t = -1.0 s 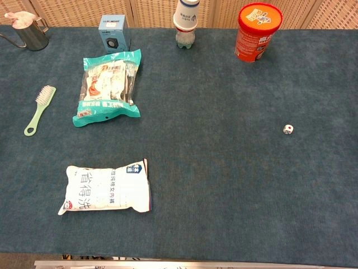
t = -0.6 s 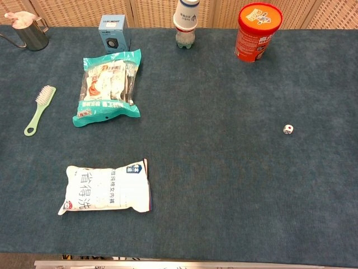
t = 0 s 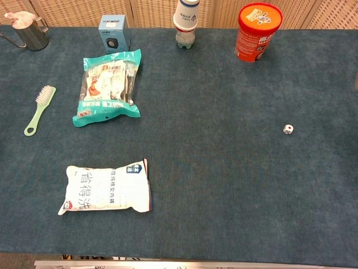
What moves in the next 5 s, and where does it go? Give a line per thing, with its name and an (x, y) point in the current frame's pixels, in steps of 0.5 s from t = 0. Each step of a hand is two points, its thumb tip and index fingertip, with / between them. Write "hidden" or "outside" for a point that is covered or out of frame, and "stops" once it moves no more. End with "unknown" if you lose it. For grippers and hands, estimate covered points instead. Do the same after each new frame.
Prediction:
small white die: (288, 129) (288, 129) (288, 129) (288, 129) (288, 129) (288, 129) (284, 128) (275, 133) (272, 139) stops
silver robot hand: (357, 87)/(356, 89) (357, 93)/(342, 95) (345, 105)/(322, 108) (331, 115)/(311, 120) (321, 123)/(302, 130) (314, 124)/(296, 130) (308, 120)/(289, 125) (298, 123)/(278, 130) (295, 125)/(275, 132) (299, 123)/(279, 130) (295, 126)/(276, 132)

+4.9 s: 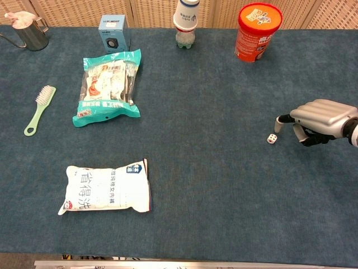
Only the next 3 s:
small white die: (272, 139) (272, 140) (271, 144) (271, 148) stops
silver robot hand: (296, 126)/(277, 132) (291, 129)/(273, 135) (291, 133)/(272, 139) (292, 136)/(272, 142) (307, 121)/(283, 124) (357, 77)/(337, 75) outside

